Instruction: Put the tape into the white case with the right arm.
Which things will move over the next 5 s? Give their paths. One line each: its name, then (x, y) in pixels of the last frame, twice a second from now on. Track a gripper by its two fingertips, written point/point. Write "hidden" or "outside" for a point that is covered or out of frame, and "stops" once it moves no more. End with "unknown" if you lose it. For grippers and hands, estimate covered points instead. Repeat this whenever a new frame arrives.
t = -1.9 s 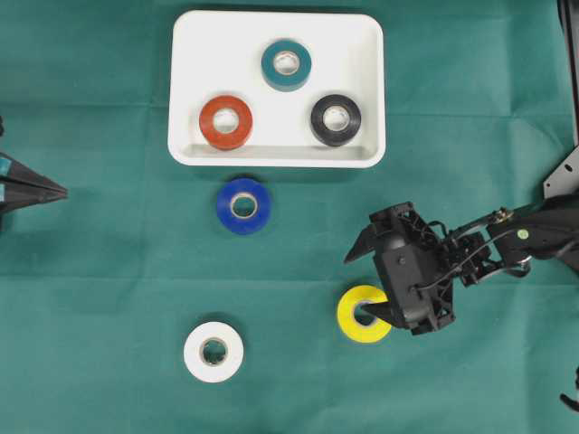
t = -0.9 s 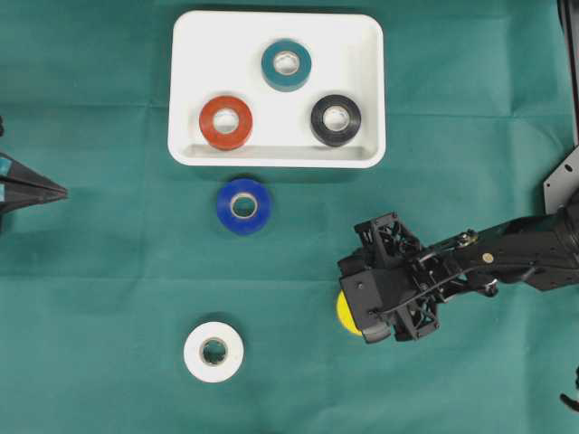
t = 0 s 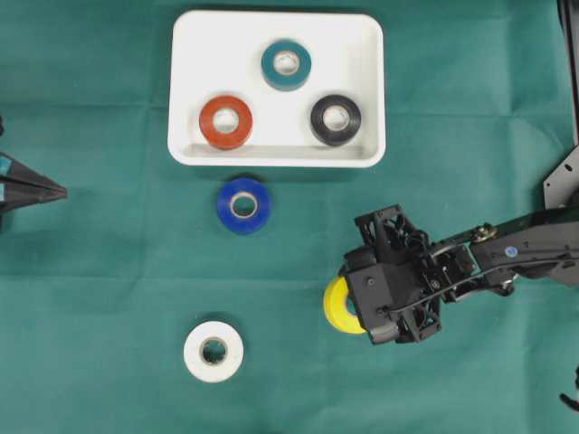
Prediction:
yellow tape roll: (352, 305) (313, 317) (291, 279) (283, 181) (283, 121) (280, 114) stops
robot's right gripper: (351, 289)/(349, 282) (314, 299)/(313, 292) (291, 265)/(290, 258) (283, 159)/(284, 152) (289, 93)/(291, 87) (289, 97)/(294, 84) (301, 121)/(315, 83) (367, 139)/(379, 99) (433, 154)/(445, 115) (456, 164)/(467, 124) (459, 230)/(456, 187)

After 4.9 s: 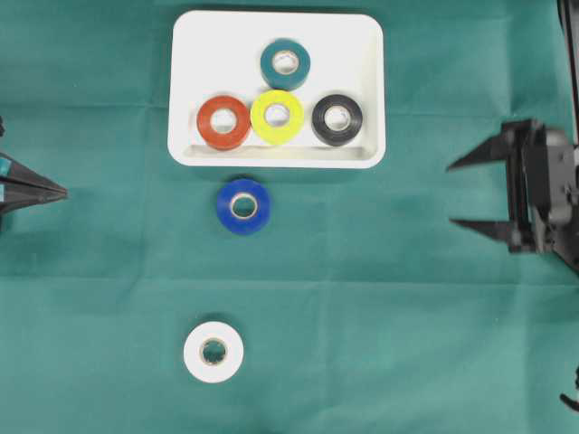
white tape roll: (214, 352) (214, 352) (214, 352) (214, 352) (214, 352) (214, 352) (214, 352) (213, 351) (213, 349) (212, 347) (211, 340)
robot's right gripper: (456, 215)/(457, 172) (463, 252)/(457, 215) (405, 272)/(397, 235) (319, 295)/(311, 258) (256, 321)/(248, 284) (221, 343)/(212, 305) (214, 341)/(207, 304) (210, 339)/(208, 302) (207, 334)/(206, 316) (206, 330)/(205, 322) (206, 320)/(205, 313)

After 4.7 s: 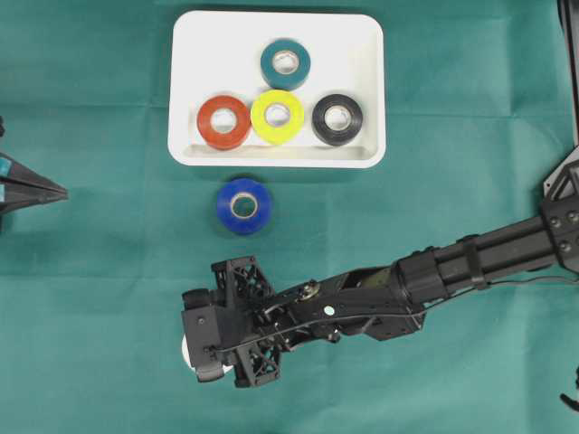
white tape roll: (212, 346) (211, 336) (206, 275) (213, 174) (231, 75) (229, 62) (224, 62) stops
robot's right gripper: (206, 329)/(206, 322) (208, 316)/(208, 309) (203, 270)/(204, 262) (218, 143)/(221, 136) (246, 52)/(249, 46) (237, 44)/(241, 38) (231, 56)/(252, 18) (273, 71)/(293, 35) (352, 97)/(370, 61) (430, 118)/(449, 82) (448, 136)/(464, 99)

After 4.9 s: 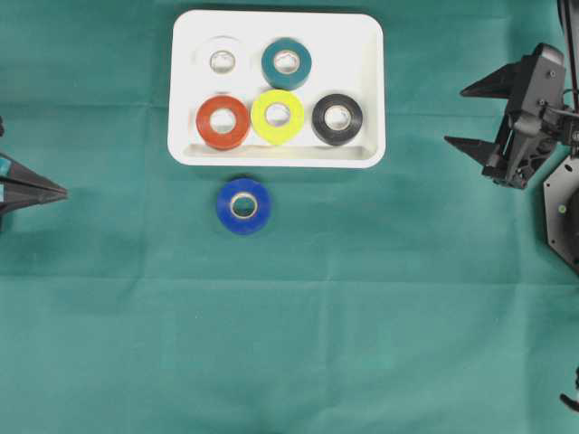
blue tape roll: (243, 206) (243, 206) (243, 206) (243, 206) (243, 206) (243, 206) (243, 206) (243, 206) (243, 205) (241, 200) (241, 192)
robot's right gripper: (452, 132)/(469, 96) (439, 204)/(441, 162) (441, 226)/(439, 191) (403, 230)/(401, 195) (328, 236)/(327, 201) (272, 245)/(271, 210) (249, 245)/(248, 210) (253, 241)/(254, 208) (246, 236)/(247, 215) (245, 228)/(245, 222) (241, 212)/(241, 206)

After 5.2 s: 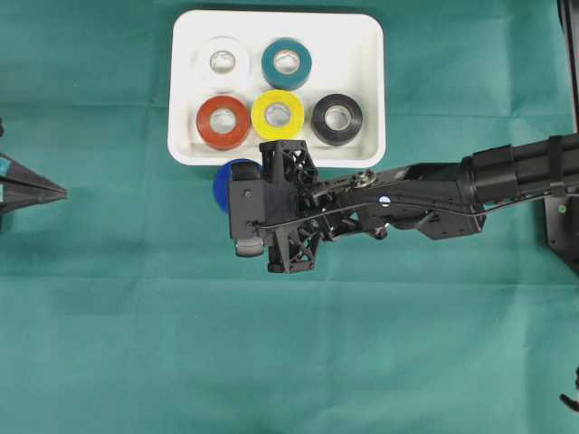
blue tape roll: (242, 188) (252, 120) (277, 77) (310, 67) (333, 61) stops
robot's right gripper: (243, 211)/(243, 204) (248, 146)/(249, 140) (257, 87)/(259, 81) (289, 78)/(292, 72) (330, 72)/(333, 67) (330, 74)/(334, 67) (324, 93)/(347, 50) (372, 105)/(395, 61) (411, 119)/(434, 74) (446, 134)/(466, 89) (452, 143)/(470, 97)

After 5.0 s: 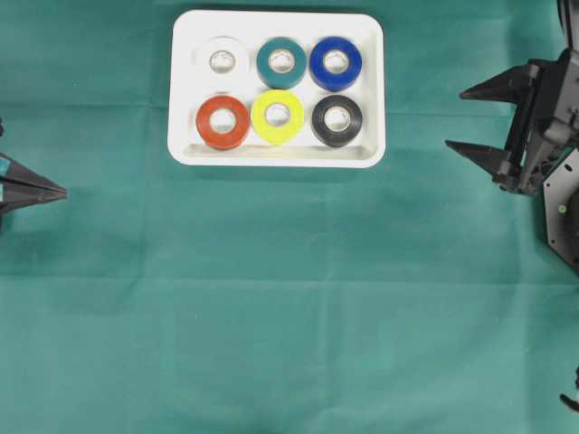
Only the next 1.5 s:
robot's right gripper: (452, 143)/(470, 96) (462, 197)/(465, 144) (470, 195)/(474, 142) (484, 199)/(488, 146)

